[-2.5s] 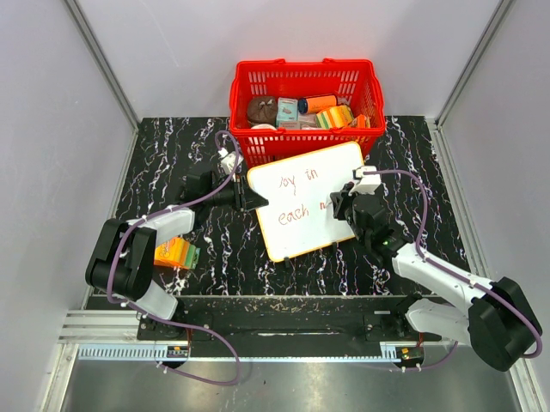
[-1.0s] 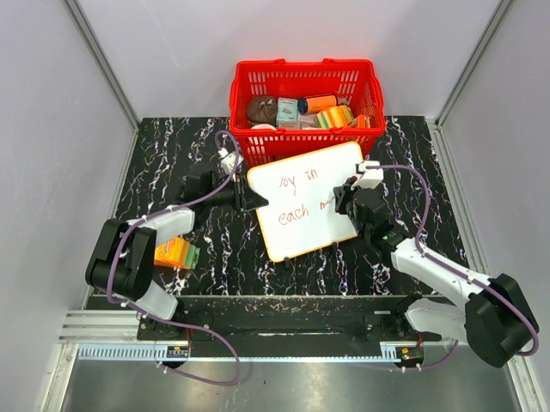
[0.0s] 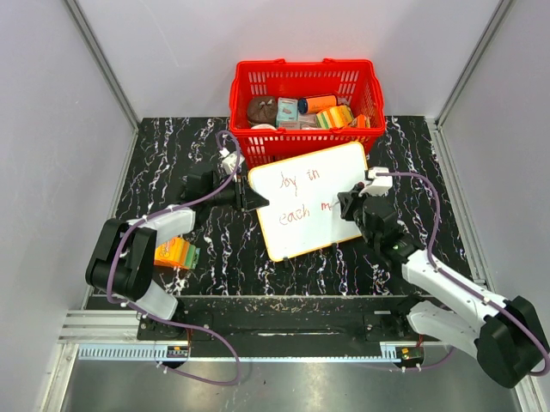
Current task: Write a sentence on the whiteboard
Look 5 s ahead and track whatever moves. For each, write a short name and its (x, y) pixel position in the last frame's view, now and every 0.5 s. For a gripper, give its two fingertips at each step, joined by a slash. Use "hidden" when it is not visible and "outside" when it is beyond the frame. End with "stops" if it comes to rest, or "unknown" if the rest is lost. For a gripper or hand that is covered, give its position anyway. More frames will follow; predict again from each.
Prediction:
red marker pen: (349, 194) (349, 189) (350, 188) (349, 187) (350, 191) (350, 191) (351, 188) (357, 183) (364, 185) (367, 191) (368, 192)
robot's left gripper: (266, 201)/(268, 202) (267, 201)/(268, 202) (267, 201)/(268, 202) (267, 201)/(268, 202) (267, 201)/(268, 202) (267, 201)/(268, 202) (267, 201)/(268, 202) (267, 201)/(269, 202) (267, 201)/(269, 202) (261, 204)/(263, 206) (238, 202)/(253, 212)
robot's right gripper: (343, 194)/(344, 194) (344, 190)/(345, 190) (346, 187)/(347, 187) (344, 185)/(345, 185) (343, 189)/(344, 189) (345, 194)/(346, 194) (346, 187)/(347, 187) (350, 182)/(351, 182) (363, 183)/(364, 183) (362, 190)/(363, 190) (362, 191)/(363, 191)

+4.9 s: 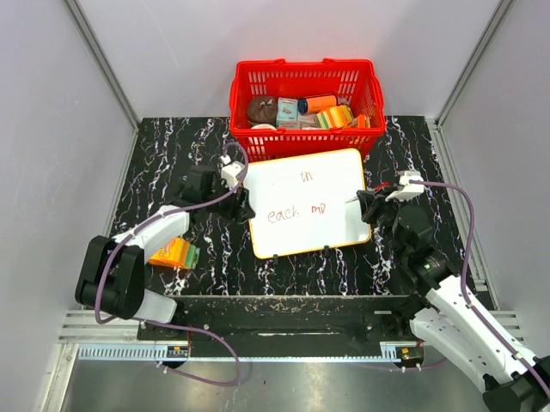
red marker pen: (368, 192) (368, 193) (365, 193) (363, 194) (356, 194) (350, 196) (344, 192) (342, 190) (341, 190) (342, 192) (344, 196)
robot's left gripper: (241, 205)/(254, 213) (218, 181)/(240, 187) (240, 173)/(252, 175) (254, 170)/(256, 172) (254, 172)/(254, 172) stops
robot's right gripper: (362, 191)/(363, 191) (361, 191)/(362, 191) (358, 193)/(359, 193) (356, 194)/(357, 194) (349, 193)/(350, 193) (343, 195)/(344, 195) (335, 190)/(336, 190) (336, 188)/(337, 188) (335, 188)/(336, 188) (336, 192)/(337, 192) (337, 196)/(338, 195)

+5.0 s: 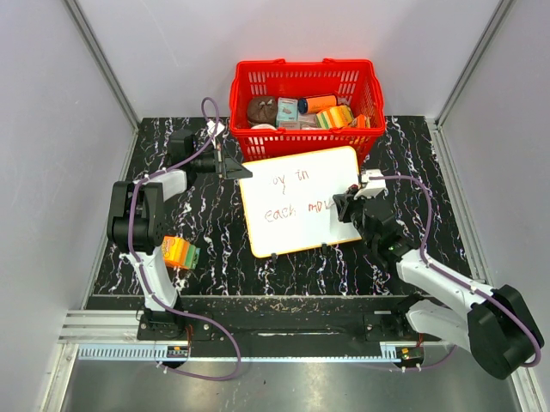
robot's right gripper: (337, 196)/(338, 195) (335, 190)/(336, 190) (339, 188)/(340, 187) (340, 191)/(341, 191) (339, 192)/(341, 192) (340, 186)/(341, 186) (342, 187)/(343, 187) stops

